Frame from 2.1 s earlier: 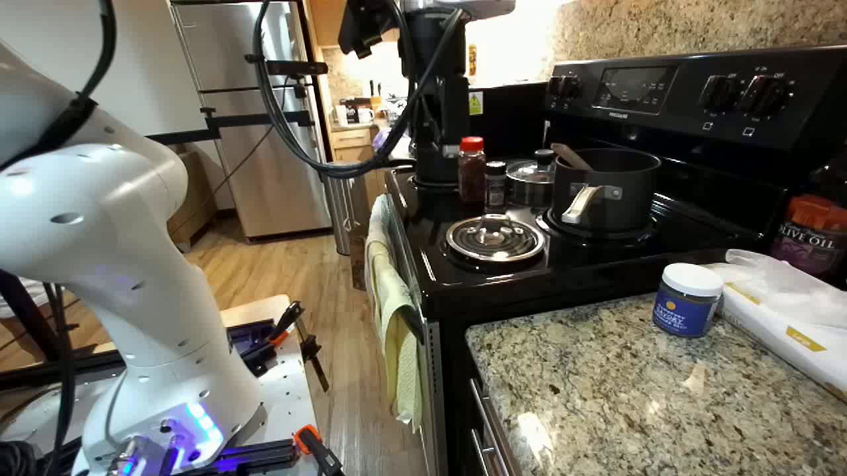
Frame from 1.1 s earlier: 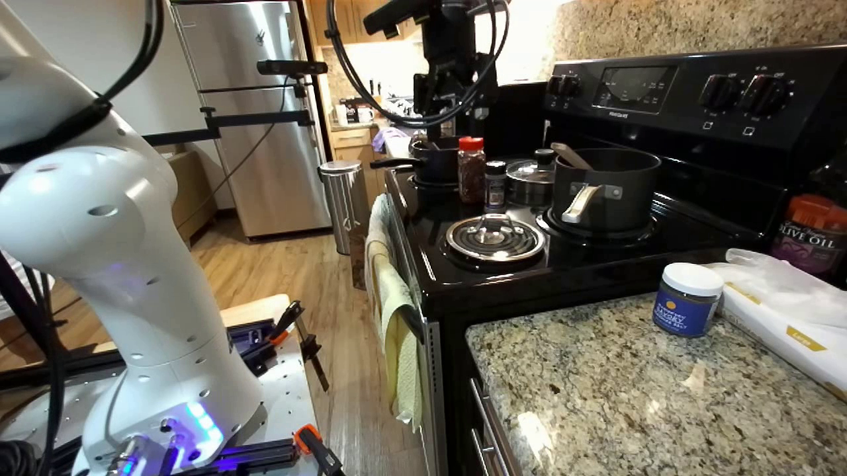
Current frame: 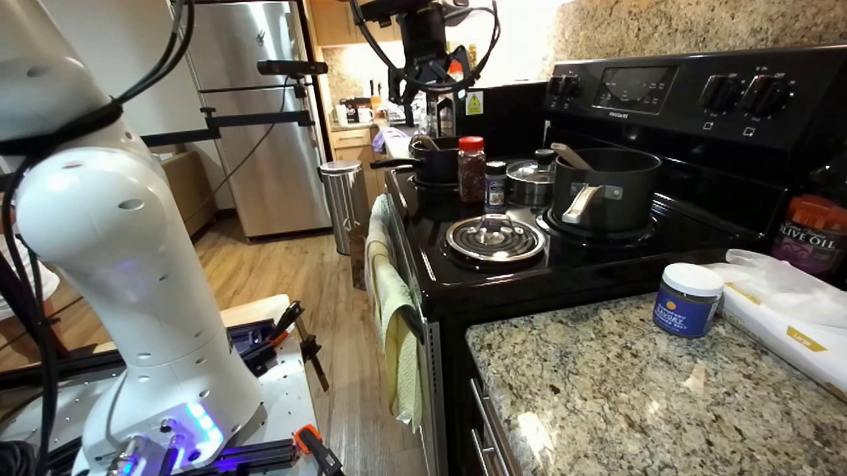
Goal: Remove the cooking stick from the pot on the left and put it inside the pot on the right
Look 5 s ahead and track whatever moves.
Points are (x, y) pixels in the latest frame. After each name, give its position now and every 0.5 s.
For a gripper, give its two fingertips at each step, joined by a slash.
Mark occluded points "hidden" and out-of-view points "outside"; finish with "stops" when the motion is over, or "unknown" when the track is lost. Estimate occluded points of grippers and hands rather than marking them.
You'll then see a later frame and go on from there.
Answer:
gripper: (458, 116)/(413, 127) (462, 139)/(422, 145) (451, 143)/(412, 146) (440, 140)/(404, 142) (442, 142)/(407, 144) (440, 143)/(405, 146) (428, 145)/(395, 148) (445, 145)/(413, 150) (444, 149)/(422, 153) (435, 153)/(428, 154) (432, 152)/(429, 153)

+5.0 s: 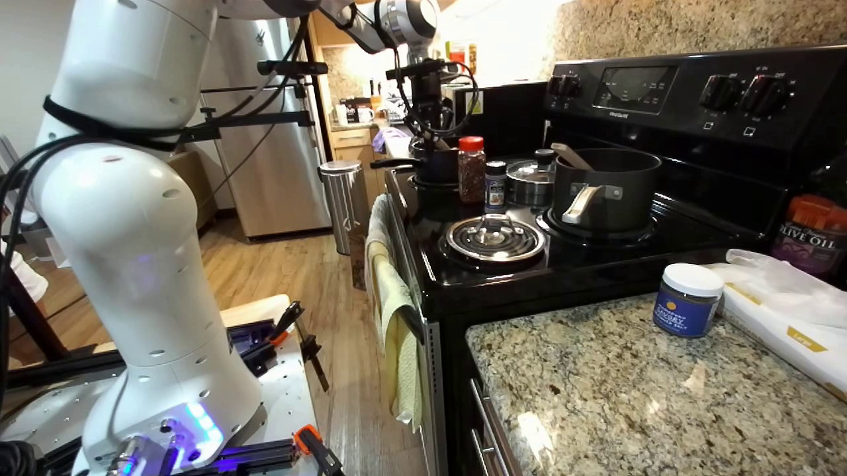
wooden cooking spoon: (442, 152) (442, 152) (442, 152) (442, 152) (442, 152) (442, 152) (444, 145) (451, 115) (473, 82) (511, 77) (536, 97)
gripper: (432, 152)/(429, 153) (437, 151)/(424, 153) (445, 146)/(417, 150) (444, 134)/(413, 141) (442, 142)/(421, 147) (437, 148)/(427, 150) (438, 142)/(428, 144) (436, 107)/(426, 111) (451, 71)/(441, 76) (486, 64)/(476, 71) (504, 86)/(493, 93)

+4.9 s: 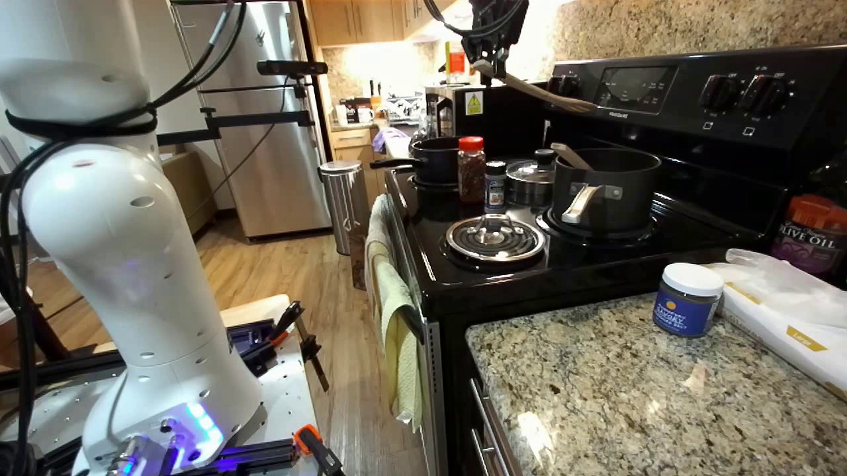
wooden cooking spoon: (533, 91) (542, 111) (547, 114) (568, 125) (572, 149) (570, 154) (568, 164) stops
gripper: (500, 78)/(489, 85) (505, 100)/(494, 106) (509, 102)/(498, 108) (528, 109)/(517, 115) (535, 132)/(523, 136) (537, 134)/(526, 139) (541, 140)/(525, 145) (560, 122)/(527, 134) (584, 86)/(546, 101) (546, 63)/(512, 80) (494, 81)/(472, 92)

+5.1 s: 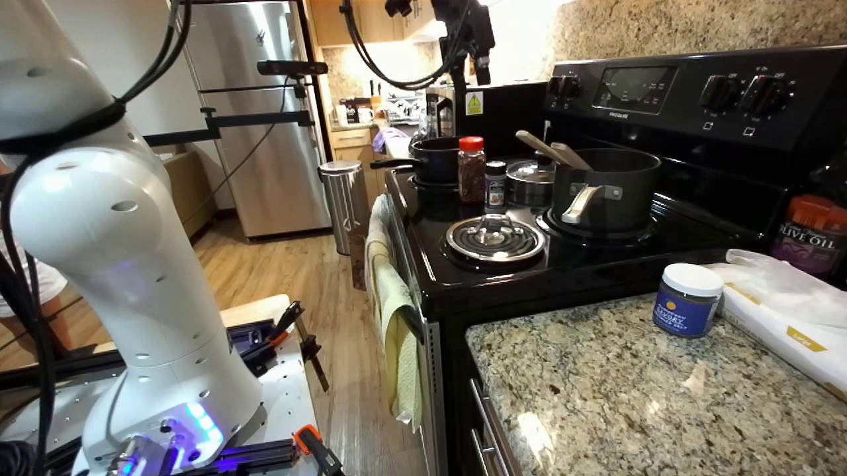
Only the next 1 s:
gripper: (485, 85)/(464, 95) (466, 88)/(435, 100) (459, 96)/(419, 103)

